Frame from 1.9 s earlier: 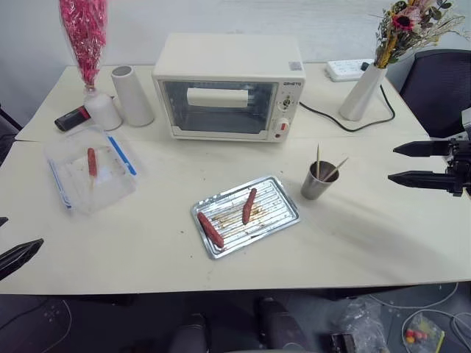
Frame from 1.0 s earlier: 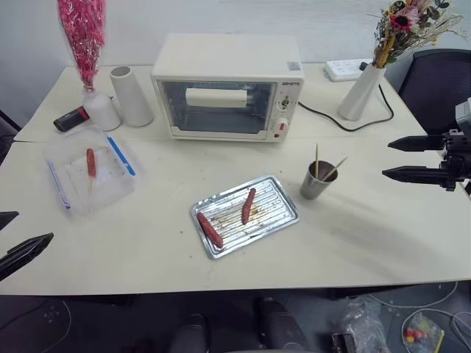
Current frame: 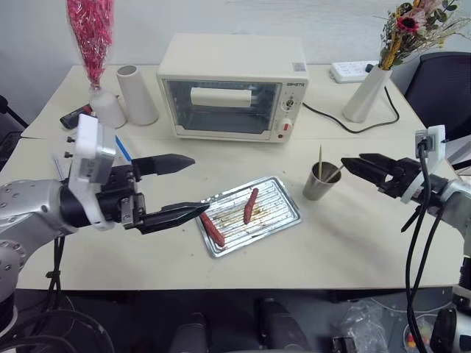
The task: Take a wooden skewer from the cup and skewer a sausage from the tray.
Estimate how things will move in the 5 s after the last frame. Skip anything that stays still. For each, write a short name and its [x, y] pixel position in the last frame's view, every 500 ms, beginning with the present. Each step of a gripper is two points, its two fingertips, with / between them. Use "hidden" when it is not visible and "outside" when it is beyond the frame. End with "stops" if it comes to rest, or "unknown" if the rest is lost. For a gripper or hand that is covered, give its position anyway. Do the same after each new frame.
wooden skewer: [329, 176] [329, 176] [329, 172] [339, 147] [299, 133] [259, 134] [251, 130] [249, 129] [249, 130] [249, 130] [198, 158]
left gripper: [196, 161]/[210, 204] [218, 152]/[234, 196] [217, 154]/[233, 197] [219, 157]/[233, 198] [223, 143]/[243, 182] [222, 127]/[249, 162] [231, 127]/[250, 150] [239, 131]/[250, 144] [244, 131]/[251, 137] [241, 132]/[246, 137] [185, 162]/[188, 167]
right gripper: [358, 155]/[341, 160] [341, 161]/[334, 162] [339, 156]/[334, 158] [355, 122]/[351, 125] [323, 101]/[319, 104] [284, 106]/[280, 109] [279, 102]/[276, 105] [278, 100]/[275, 104] [278, 102]/[274, 105] [276, 98]/[277, 115] [271, 155]/[265, 157]

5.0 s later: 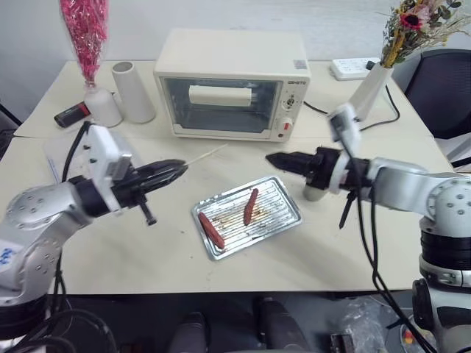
wooden skewer: [198, 158] [186, 182] [187, 180] [187, 177] [189, 176] [191, 176] [193, 176] [195, 174] [196, 174] [196, 183] [204, 197]
red sausage: [250, 206] [250, 206] [252, 203] [254, 201] [254, 199] [254, 204] [273, 210] [273, 210] [271, 212] [267, 211] [264, 205]
left gripper: [185, 162]/[188, 167] [172, 185]/[175, 190] [173, 182]/[176, 187] [173, 179]/[176, 184] [176, 178]/[179, 183] [178, 177]/[181, 183] [181, 176]/[184, 182] [182, 175]/[185, 180] [183, 175]/[185, 180] [184, 184]/[186, 189] [188, 196]/[189, 202]
right gripper: [271, 155]/[265, 157] [271, 202]/[253, 212] [267, 204]/[252, 213] [263, 205]/[251, 213] [263, 206]/[253, 214] [270, 209]/[260, 216] [287, 204]/[283, 220] [275, 200]/[269, 216] [268, 202]/[262, 214] [262, 204]/[257, 214] [257, 199]/[255, 209]

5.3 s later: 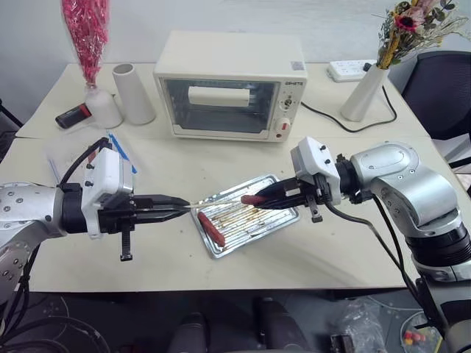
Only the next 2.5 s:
wooden skewer: [208, 204] [209, 204] [214, 212] [168, 193] [109, 167] [83, 149]
red sausage: [262, 201] [258, 204] [257, 212] [200, 187] [129, 152] [95, 135]
left gripper: [190, 204]/[191, 210] [194, 201]/[195, 208] [197, 209]/[198, 215] [154, 194]/[156, 199] [100, 173]/[104, 176] [77, 163]/[81, 164]
right gripper: [255, 196]/[254, 207] [251, 198]/[249, 210] [248, 207]/[248, 219] [248, 178]/[246, 197] [249, 140]/[244, 168] [249, 113]/[243, 147]

